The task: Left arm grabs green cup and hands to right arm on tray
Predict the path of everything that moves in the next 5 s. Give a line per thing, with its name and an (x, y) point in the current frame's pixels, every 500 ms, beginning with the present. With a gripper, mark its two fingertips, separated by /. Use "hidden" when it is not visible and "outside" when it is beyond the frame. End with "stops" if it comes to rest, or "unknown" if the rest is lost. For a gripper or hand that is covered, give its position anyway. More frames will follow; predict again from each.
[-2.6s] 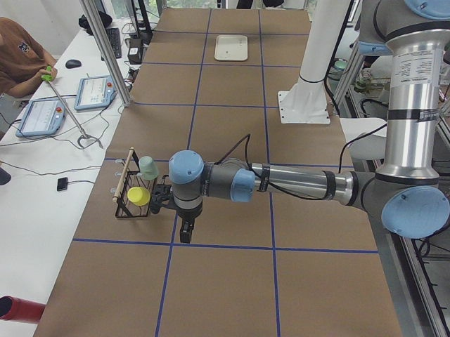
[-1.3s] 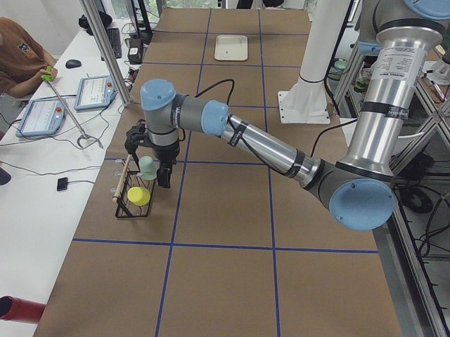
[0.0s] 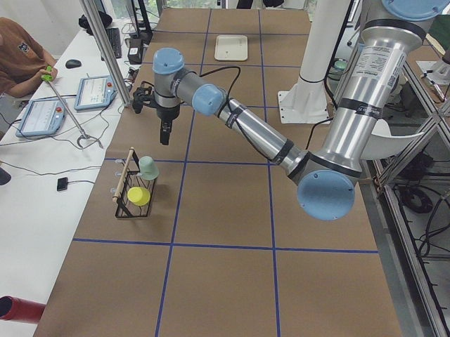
pale green cup: (148, 168) (148, 168) (148, 168) (148, 168) (148, 168) (148, 168) (148, 168) (148, 167) (149, 155) (150, 143) (152, 131)
robot's left gripper: (165, 144)/(169, 125) (157, 153)/(158, 135) (151, 163)/(150, 146) (152, 171)/(151, 155) (151, 174)/(152, 158) (149, 175)/(149, 160) (146, 175)/(146, 160) (144, 172)/(144, 160) (138, 166)/(138, 154) (141, 153)/(141, 141) (148, 135)/(148, 123)
robot's right gripper: (218, 4)/outside (218, 3)/outside (217, 3)/outside (217, 3)/outside (217, 3)/outside (217, 3)/outside (217, 3)/outside (217, 3)/outside (216, 3)/outside (217, 4)/outside (204, 12)/(203, 6)

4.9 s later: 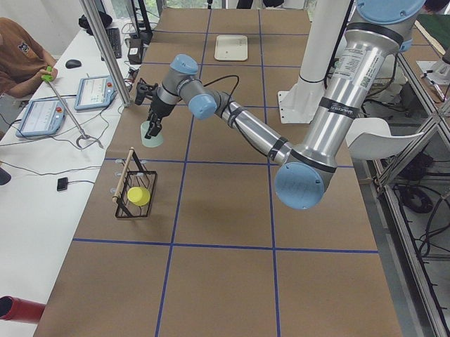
pale green cup: (151, 134) (157, 120) (166, 102) (175, 85) hidden hidden hidden hidden hidden hidden hidden
robot's left gripper: (147, 138)/(147, 126) (150, 128)/(149, 116) (163, 108)/(159, 96) (185, 78)/(177, 66) (206, 49)/(197, 38) (218, 39)/(207, 29) (219, 38)/(208, 29) (220, 38)/(208, 30) (222, 40)/(211, 31) stops
robot's right gripper: (208, 8)/(207, 2) (193, 26)/(193, 21) (190, 40)/(193, 41) (196, 37)/(199, 45) (206, 34)/(208, 47) (215, 32)/(216, 47) (221, 29)/(221, 46) (223, 30)/(223, 47) stops

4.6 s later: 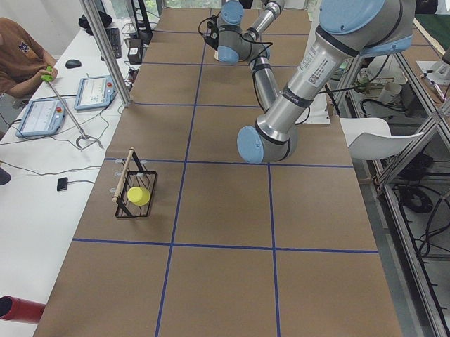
robot's right gripper: (223, 32)/(224, 49) (223, 33)/(223, 49) (222, 34)/(222, 47) (222, 35)/(222, 47) (221, 36)/(221, 46) (221, 36)/(221, 45) (221, 38)/(221, 44) (221, 41)/(221, 42) (220, 42)/(220, 42) (219, 46)/(219, 47) (208, 52)/(208, 52)

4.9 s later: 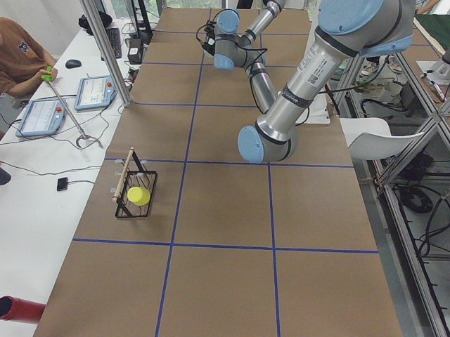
pale green cup: hidden (199, 47) hidden hidden hidden hidden hidden (223, 33) (225, 35) (228, 38) (231, 41)
robot's left gripper: (225, 47)/(210, 35) (222, 50)/(209, 35) (203, 60)/(195, 42) (178, 72)/(176, 55) (163, 97)/(164, 84) (159, 110)/(161, 98) (165, 123)/(168, 111) (170, 138)/(174, 124) (167, 146)/(175, 132) (166, 151)/(175, 137) (167, 153)/(176, 139)
robot's right gripper: (211, 51)/(211, 52) (198, 48)/(198, 48) (191, 36)/(191, 36) (190, 33)/(190, 33) (194, 31)/(194, 31) (205, 24)/(205, 24) (215, 26)/(215, 25) (219, 28)/(219, 28) (224, 30)/(224, 29) (228, 34)/(228, 33) (229, 37)/(228, 36)

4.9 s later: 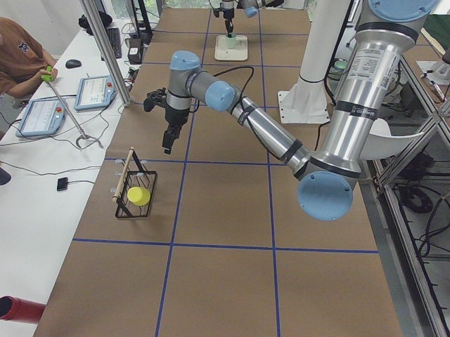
robot's left gripper: (167, 153)/(176, 139) (168, 153)/(176, 139) (170, 161)/(179, 147) (182, 184)/(192, 166) (197, 202)/(207, 180) (201, 233)/(208, 207) (202, 261)/(210, 234) (200, 269)/(207, 242) (198, 264)/(202, 237) stops
robot's right gripper: (229, 37)/(229, 36) (229, 35)/(226, 32) (224, 25)/(223, 21) (219, 10)/(217, 5) (220, 2)/outside (226, 5)/outside stops

